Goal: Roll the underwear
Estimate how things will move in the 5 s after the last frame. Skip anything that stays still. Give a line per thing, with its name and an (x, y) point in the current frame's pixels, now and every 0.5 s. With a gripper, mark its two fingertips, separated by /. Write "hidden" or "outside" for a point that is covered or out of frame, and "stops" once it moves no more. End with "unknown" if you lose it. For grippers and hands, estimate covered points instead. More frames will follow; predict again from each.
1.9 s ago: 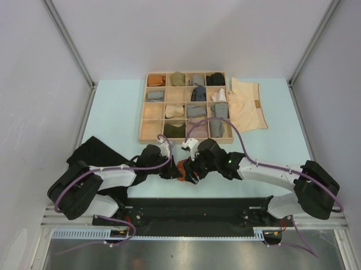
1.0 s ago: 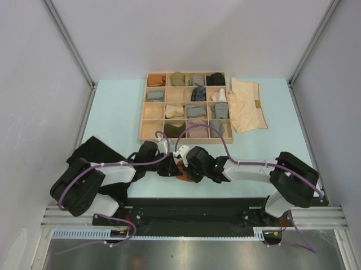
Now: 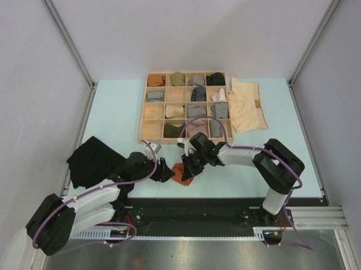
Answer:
rust orange underwear: (182, 174) (183, 173) (185, 172) (186, 170) (187, 170) (187, 170) (187, 170) (194, 159) (212, 127) (205, 108) (171, 114)
robot's left gripper: (167, 170)/(174, 173) (172, 173)/(179, 177) (177, 173)/(177, 173) (180, 171)/(180, 171) (181, 171)/(181, 171) (180, 170)/(180, 170) (180, 170)/(180, 170) (171, 166)/(180, 167) (131, 130)/(148, 128) (122, 128)/(139, 126) (119, 130)/(137, 127)
robot's right gripper: (184, 179)/(184, 179) (185, 178)/(185, 178) (184, 176)/(191, 173) (189, 171)/(198, 165) (183, 165)/(192, 158) (180, 172)/(186, 164) (182, 173)/(186, 168) (189, 166)/(190, 165) (213, 121)/(213, 121) (212, 106)/(213, 106) (175, 104)/(176, 104)

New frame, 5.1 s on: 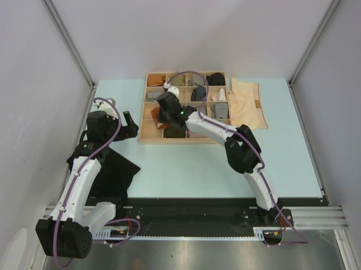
rust orange underwear: (159, 118) (157, 125) (156, 129) stops
black underwear: (103, 170) (103, 170) (103, 170) (103, 170) (103, 170) (103, 170) (104, 170) (126, 165) (154, 170) (161, 171) (161, 171)
robot's left gripper: (119, 130)/(137, 127) (119, 131)/(137, 128) (120, 131)/(138, 128) (120, 132)/(138, 129) (117, 132)/(136, 128) (130, 158)/(148, 153) (132, 171)/(148, 164) (164, 159)/(179, 157) (196, 161)/(211, 163) (191, 178)/(206, 183) (190, 179)/(204, 183)
robot's right gripper: (160, 117)/(161, 117) (158, 126)/(159, 127) (159, 131)/(160, 131) (151, 129)/(162, 130) (152, 121)/(168, 122) (190, 107)/(206, 110) (198, 115)/(214, 117) (202, 116)/(217, 118) (216, 119)/(227, 121) (201, 155)/(207, 155) (197, 159)/(203, 160)

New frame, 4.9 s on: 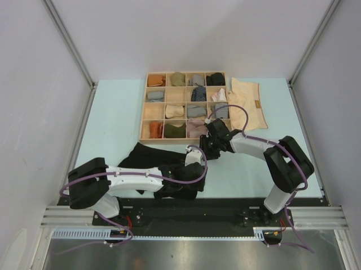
black underwear: (161, 171) (162, 171) (163, 171) (165, 170) (175, 171) (186, 171) (183, 171) (175, 171) (171, 171) stops
robot's left gripper: (190, 179)/(204, 183) (192, 182)/(203, 185) (198, 187)/(205, 191) (195, 191)/(199, 193) (210, 191)/(210, 191) (226, 185)/(226, 185) (189, 177)/(189, 177) (164, 180)/(164, 180) (150, 178)/(150, 178) (146, 180)/(146, 180) (136, 184)/(151, 178)
robot's right gripper: (198, 159)/(203, 159) (200, 161)/(200, 161) (201, 159)/(201, 159) (202, 159)/(202, 159) (209, 155)/(209, 155) (224, 150)/(224, 150) (204, 146)/(204, 146) (174, 141)/(174, 141) (169, 142)/(169, 142) (168, 145)/(168, 145) (159, 143)/(171, 141)

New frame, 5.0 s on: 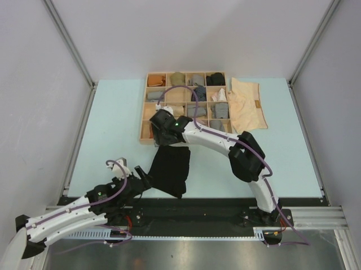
black underwear: (170, 170) (169, 170) (168, 170) (168, 170) (169, 170) (177, 170) (186, 169) stops
robot's left gripper: (136, 184)/(151, 178) (138, 172)/(152, 168) (143, 173)/(155, 170) (145, 174)/(155, 172) (145, 165)/(156, 162) (150, 156)/(161, 153) (153, 151)/(163, 148) (150, 150)/(159, 147) (150, 151)/(159, 148) (150, 152)/(159, 149) (151, 158)/(159, 155)
robot's right gripper: (159, 143)/(171, 141) (177, 163)/(190, 160) (179, 184)/(192, 182) (176, 188)/(188, 187) (185, 188)/(185, 188) (206, 176)/(214, 175) (191, 176)/(204, 172) (170, 187)/(178, 183) (168, 189)/(176, 185) (172, 191)/(176, 190) (174, 191)/(174, 191)

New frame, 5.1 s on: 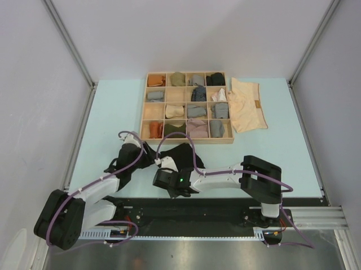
black underwear: (184, 169) (184, 169) (184, 169) (183, 169) (181, 170) (183, 170) (186, 171) (194, 173) (202, 175) (206, 176) (209, 178)
robot's left gripper: (151, 158)/(159, 154) (154, 158)/(161, 154) (157, 158)/(162, 155) (162, 157)/(162, 157) (156, 157)/(156, 157) (161, 151)/(161, 151) (171, 148)/(171, 148) (186, 146)/(186, 146) (199, 147)/(199, 147) (209, 151)/(209, 151) (217, 155)/(217, 155)
robot's right gripper: (174, 191)/(174, 191) (174, 191)/(174, 191) (174, 191)/(174, 191) (174, 191)/(174, 191) (167, 195)/(167, 195) (170, 187)/(170, 187) (184, 182)/(184, 182) (198, 183)/(198, 183) (206, 186)/(206, 186) (211, 189)/(211, 189) (213, 190)/(213, 190)

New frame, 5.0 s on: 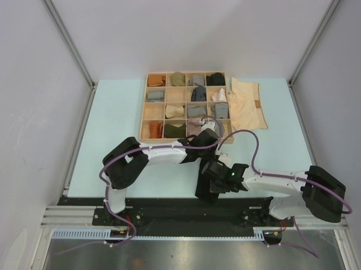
black underwear: (209, 178) (209, 179) (211, 179) (212, 180) (212, 180) (213, 181) (213, 181) (214, 181) stops
robot's left gripper: (216, 155)/(216, 155) (217, 156)/(217, 156) (218, 157)/(218, 157) (219, 157)/(219, 157) (218, 157)/(218, 157) (221, 160)/(221, 160) (224, 161)/(224, 161) (223, 166)/(223, 166) (224, 166)/(224, 166) (230, 160)/(230, 160) (228, 161)/(228, 161)
robot's right gripper: (213, 190)/(213, 190) (211, 193)/(211, 193) (212, 196)/(219, 197) (217, 174)/(229, 177) (216, 174)/(226, 176) (221, 176)/(224, 177) (220, 176)/(224, 176) (228, 165)/(238, 170) (228, 159)/(237, 164) (230, 156)/(239, 161) (229, 156)/(238, 162)

